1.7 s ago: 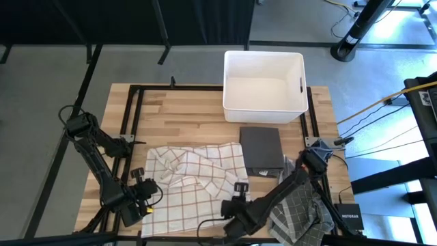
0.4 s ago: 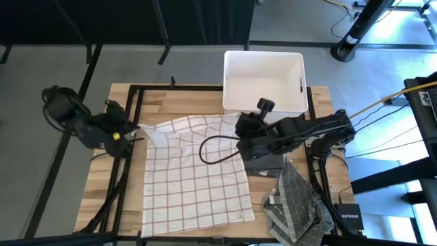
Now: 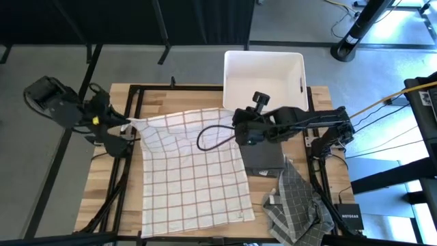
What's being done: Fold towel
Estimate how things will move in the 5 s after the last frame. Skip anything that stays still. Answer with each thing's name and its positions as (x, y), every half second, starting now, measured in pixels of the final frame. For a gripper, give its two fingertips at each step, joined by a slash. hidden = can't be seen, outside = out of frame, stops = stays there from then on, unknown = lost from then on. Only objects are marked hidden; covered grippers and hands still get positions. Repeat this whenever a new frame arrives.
white checkered towel: (193, 169) (195, 181) (195, 189) (195, 193) (195, 199) (195, 200) (195, 200) (195, 195) (192, 183) (193, 178) (193, 178)
robot's left gripper: (132, 122)/(132, 122) (133, 154)/(133, 154) (137, 195)/(137, 195) (144, 220)/(144, 220) (147, 237)/(147, 237) (149, 240)/(149, 242) (152, 234)/(151, 242) (156, 184)/(159, 190) (153, 158)/(157, 163) (160, 169)/(163, 175) (146, 214)/(145, 221)
robot's right gripper: (240, 111)/(240, 110) (239, 142)/(239, 142) (240, 194)/(240, 193) (245, 206)/(245, 206) (248, 214)/(248, 214) (250, 214)/(250, 212) (252, 217)/(252, 209) (235, 194)/(235, 187) (233, 182)/(234, 175) (230, 185)/(231, 177) (224, 203)/(225, 195)

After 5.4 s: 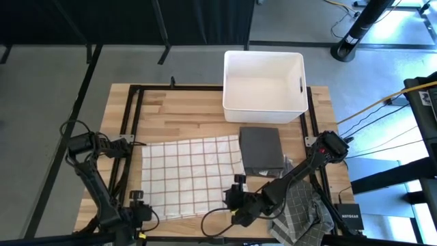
robot's left gripper: (145, 210)/(144, 217) (144, 214)/(144, 216) (143, 215)/(143, 215) (143, 215)/(143, 215) (143, 215)/(143, 215) (144, 215)/(144, 215) (146, 200)/(146, 200) (144, 203)/(144, 203) (133, 211)/(133, 212) (142, 188)/(142, 188) (136, 168)/(136, 168)
robot's right gripper: (223, 200)/(224, 192) (236, 214)/(236, 205) (243, 212)/(241, 204) (241, 205)/(240, 198) (243, 205)/(242, 197) (244, 198)/(244, 197) (239, 180)/(239, 180) (238, 166)/(238, 165) (244, 190)/(244, 189) (235, 163)/(235, 162) (233, 127)/(233, 126)

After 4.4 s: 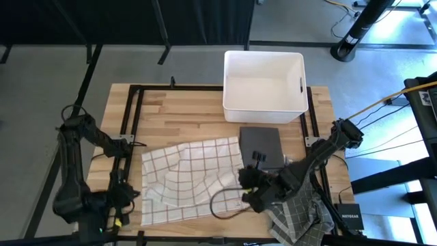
robot's left gripper: (141, 192)/(141, 193) (138, 171)/(138, 172) (130, 150)/(130, 151) (128, 153)/(128, 153) (132, 194)/(132, 194) (136, 217)/(136, 218) (140, 229)/(140, 229) (143, 230)/(143, 231) (133, 232)/(133, 238) (160, 195)/(161, 201) (146, 185)/(149, 189)
robot's right gripper: (238, 170)/(238, 170) (232, 132)/(233, 132) (234, 109)/(234, 109) (235, 121)/(235, 120) (243, 166)/(243, 165) (248, 186)/(248, 186) (249, 198)/(249, 198) (250, 198)/(250, 198) (257, 210)/(257, 203) (224, 183)/(225, 176) (235, 187)/(236, 180)

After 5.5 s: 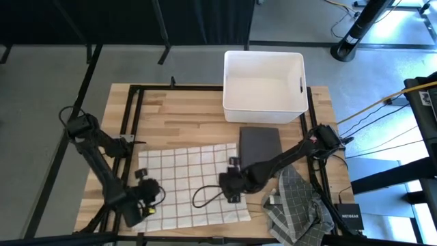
robot's left gripper: (157, 187)/(159, 192) (166, 163)/(168, 171) (169, 131)/(173, 139) (174, 136)/(177, 145) (154, 179)/(155, 188) (147, 187)/(148, 196) (148, 191)/(149, 199) (149, 189)/(149, 198) (149, 190)/(149, 198) (149, 192)/(149, 197) (151, 192)/(151, 200)
robot's right gripper: (224, 183)/(225, 175) (213, 162)/(211, 155) (203, 136)/(203, 129) (208, 158)/(207, 151) (232, 191)/(231, 183) (230, 189)/(230, 176) (232, 190)/(232, 176) (232, 190)/(231, 176) (237, 189)/(236, 178) (237, 186)/(237, 182) (236, 191)/(236, 183)

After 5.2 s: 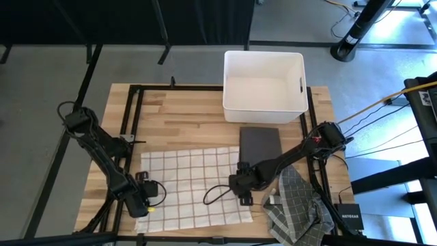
white checkered towel: (193, 189) (193, 189) (193, 190) (193, 190) (193, 190) (192, 188) (192, 181) (193, 171) (194, 163) (194, 161) (195, 144)
robot's left gripper: (150, 193)/(149, 203) (151, 182)/(151, 193) (149, 184)/(149, 194) (148, 185)/(148, 194) (147, 186)/(147, 187) (150, 184)/(150, 184) (152, 180)/(152, 180) (147, 166)/(147, 166) (145, 165)/(145, 165) (146, 162)/(146, 162) (151, 153)/(151, 153)
robot's right gripper: (237, 193)/(236, 181) (236, 185)/(236, 172) (239, 188)/(239, 175) (239, 186)/(239, 175) (239, 181)/(239, 179) (234, 182)/(234, 182) (231, 176)/(231, 176) (231, 163)/(231, 163) (238, 149)/(238, 149) (237, 150)/(238, 150) (235, 137)/(235, 137)

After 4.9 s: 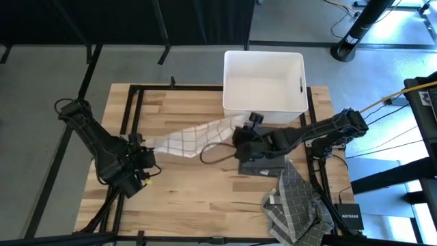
white checkered towel: (196, 138) (193, 169) (193, 174) (190, 176) (187, 177) (181, 178) stops
robot's left gripper: (154, 149)/(154, 149) (149, 186)/(149, 186) (142, 193)/(143, 198) (167, 171)/(169, 178) (163, 174)/(165, 180) (159, 178)/(161, 183) (178, 173)/(179, 180) (180, 173)/(181, 179) (180, 173)/(182, 179) (183, 174)/(185, 181) (192, 177)/(194, 183)
robot's right gripper: (236, 129)/(236, 128) (238, 172)/(238, 171) (242, 186)/(243, 180) (220, 179)/(221, 169) (217, 179)/(218, 170) (227, 180)/(231, 171) (227, 179)/(232, 173) (227, 180)/(235, 173) (218, 177)/(225, 171) (224, 175)/(225, 174) (215, 174)/(216, 174)

